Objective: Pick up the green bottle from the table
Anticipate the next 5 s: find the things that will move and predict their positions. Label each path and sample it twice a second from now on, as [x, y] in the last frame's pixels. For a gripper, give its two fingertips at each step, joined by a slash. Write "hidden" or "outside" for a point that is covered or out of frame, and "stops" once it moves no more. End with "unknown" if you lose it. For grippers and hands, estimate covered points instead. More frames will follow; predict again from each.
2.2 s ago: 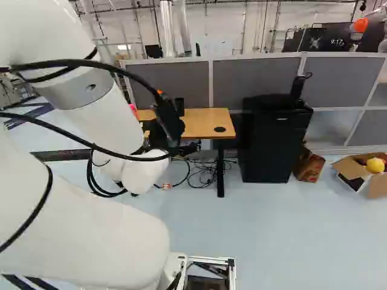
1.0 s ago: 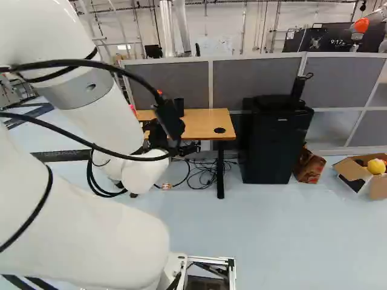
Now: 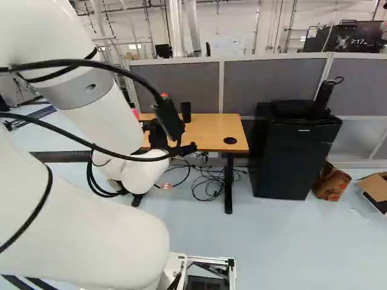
green bottle with orange cap: [166, 105] [177, 106] [187, 108] [187, 111] [188, 114] [188, 119] [189, 123] stops
black robot gripper: [162, 141]/[195, 144] [162, 141]/[195, 144] [162, 141]/[195, 144] [162, 141]/[195, 144] [162, 141]/[195, 144] [162, 141]/[195, 144] [163, 139]/[195, 142] [166, 134]/[195, 136] [169, 129]/[196, 132] [173, 126]/[197, 129] [176, 124]/[199, 127]

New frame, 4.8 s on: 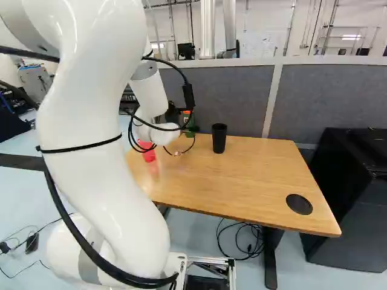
green bottle with orange cap: [189, 123] [189, 123] [189, 123] [190, 123] [190, 122] [190, 119] [189, 115] [187, 112] [185, 113] [184, 116] [182, 120]
black robot gripper: [175, 125]/[198, 127] [178, 123]/[200, 126] [180, 121]/[202, 123] [182, 119]/[201, 121] [184, 119]/[198, 121] [184, 116]/[197, 118] [182, 112]/[196, 114] [181, 109]/[194, 111] [178, 109]/[193, 111] [176, 113]/[192, 114] [175, 116]/[191, 118]

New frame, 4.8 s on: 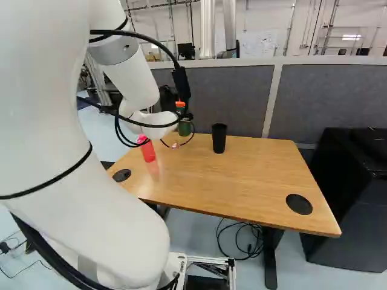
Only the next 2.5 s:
green bottle with orange cap: [183, 118] [182, 123] [180, 128] [179, 137] [178, 144] [178, 147]
black robot gripper: [175, 115]/[191, 117] [174, 119]/[190, 120] [173, 122]/[189, 124] [171, 132]/[188, 134] [169, 140]/[187, 141] [169, 143]/[187, 145]

